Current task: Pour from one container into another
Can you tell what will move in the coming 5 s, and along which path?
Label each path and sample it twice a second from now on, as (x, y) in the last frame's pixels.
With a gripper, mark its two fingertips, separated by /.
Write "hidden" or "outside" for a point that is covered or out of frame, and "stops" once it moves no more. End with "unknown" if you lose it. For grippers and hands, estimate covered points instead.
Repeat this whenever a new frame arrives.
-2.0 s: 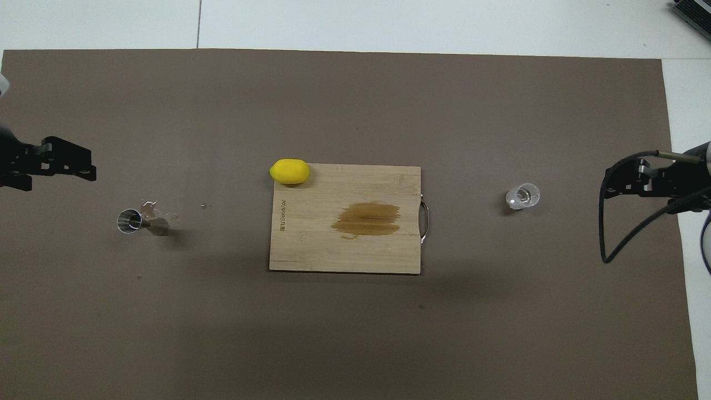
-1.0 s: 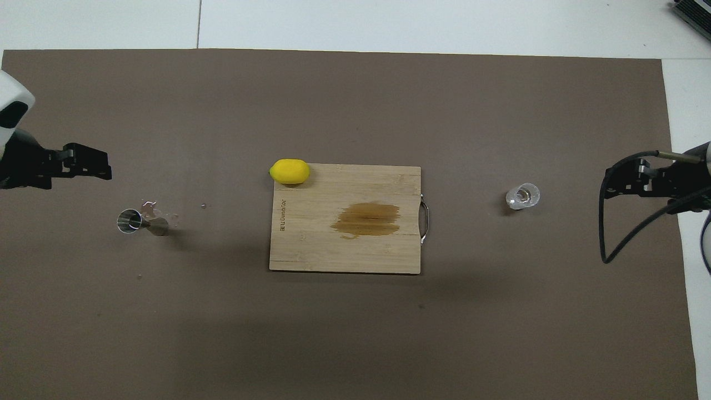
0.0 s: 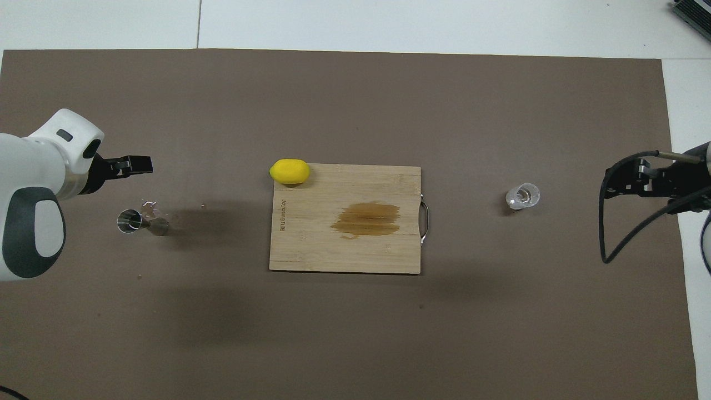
robot's left gripper: (147, 167)/(103, 175) (151, 165)/(106, 173) (137, 158)/(87, 166) (144, 145)/(109, 156) (106, 177)/(85, 168) (102, 221)/(102, 188) (97, 238)/(104, 199) (117, 238)/(122, 198) (134, 239)/(141, 199) (137, 243)/(145, 203) (140, 242)/(147, 203)

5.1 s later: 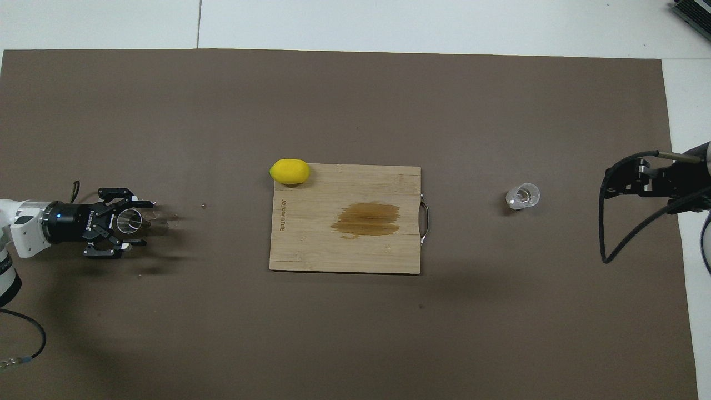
steel jigger: (141, 223) (141, 223) (142, 222) (147, 216) (155, 209) (196, 201) (256, 204) (306, 207) (345, 210) (356, 213) (359, 216)
robot's left gripper: (142, 241)/(149, 205) (148, 237)/(154, 211) (151, 229)/(154, 216) (160, 222)/(163, 209) (175, 215)/(178, 201) (204, 206)/(207, 190) (290, 214)/(292, 197) (363, 217)/(362, 200) (376, 216)/(373, 200) stops

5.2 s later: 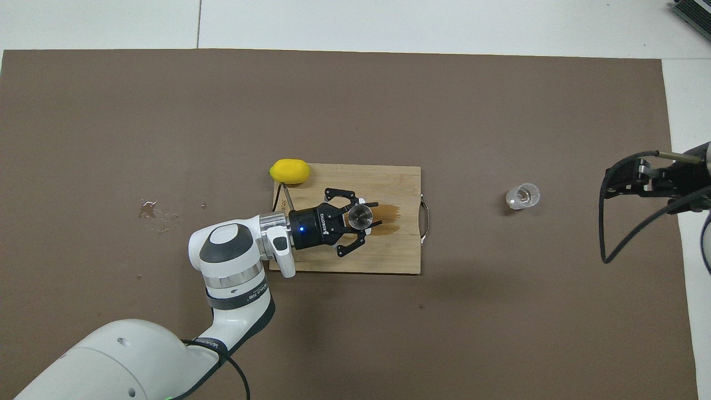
robot's left gripper: (380, 219)/(377, 202) (380, 220)/(376, 202) (376, 227)/(368, 194) (354, 223)/(344, 183) (327, 231)/(319, 190) (276, 243)/(275, 202) (190, 244)/(199, 203) (103, 234)/(125, 194) (66, 214)/(94, 168) (46, 205)/(65, 150) (39, 199)/(17, 158)
robot's right gripper: (667, 206)/(606, 192) (667, 206)/(606, 192) (667, 206)/(606, 192) (667, 206)/(606, 192) (667, 206)/(606, 192) (668, 206)/(607, 192) (671, 209)/(611, 194) (611, 201)/(558, 183) (586, 201)/(551, 171) (565, 203)/(547, 168) (541, 211)/(533, 173)

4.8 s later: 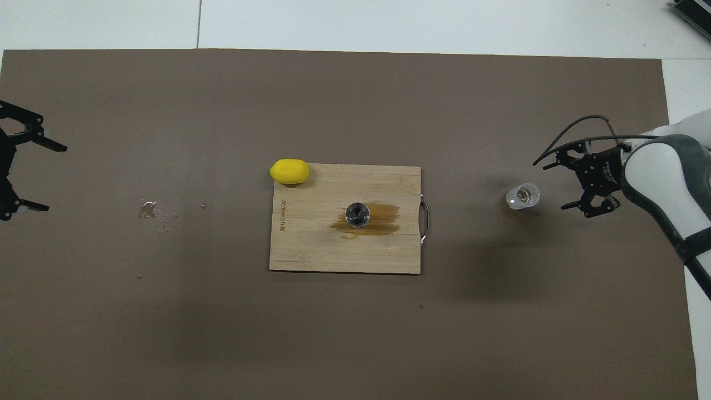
clear shot glass: (522, 197) (522, 197) (522, 197) (521, 191) (477, 179) (430, 184) (388, 195) (381, 199) (371, 207) hidden hidden
robot's left gripper: (36, 206)/(35, 153) (44, 193)/(3, 164) (58, 181)/outside (47, 183)/outside (53, 193)/outside (16, 193)/outside (49, 184)/outside (50, 182)/outside (59, 194)/outside (72, 190)/(11, 181) (83, 176)/(23, 169)
robot's right gripper: (548, 208)/(535, 171) (531, 212)/(526, 175) (519, 212)/(515, 183) (514, 200)/(512, 180) (456, 192)/(455, 169) (406, 203)/(404, 179) (388, 208)/(387, 184) (387, 209)/(385, 185) (382, 213)/(377, 190) stops

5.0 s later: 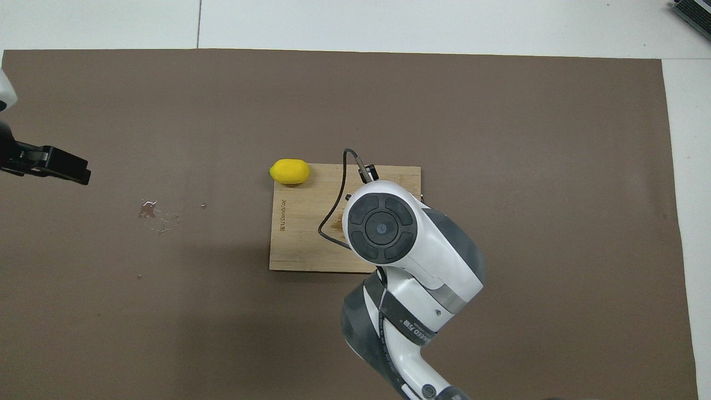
clear shot glass: hidden hidden hidden hidden (384, 202) (419, 186) (483, 178) (515, 193) (518, 199) stops
robot's left gripper: (83, 176)/(22, 169) (109, 163)/(48, 156) (107, 161)/(46, 155) (109, 161)/(47, 156) stops
robot's right gripper: (385, 212)/(376, 190) (387, 211)/(377, 189) (387, 211)/(377, 189) (383, 216)/(375, 193) (390, 213)/(386, 190) (430, 191)/(429, 168) (473, 190)/(475, 169) (508, 205)/(508, 184) (513, 213)/(513, 186) (537, 212)/(540, 173) (556, 224)/(539, 187)

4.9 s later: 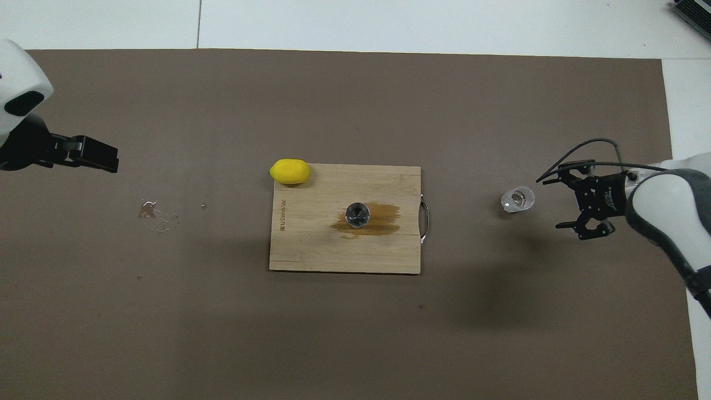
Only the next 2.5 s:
robot's right gripper: (557, 222)/(545, 183) (560, 215)/(525, 193) (591, 185)/(543, 169) (637, 186)/(580, 167) (645, 200)/(586, 184) (642, 196)/(583, 188)

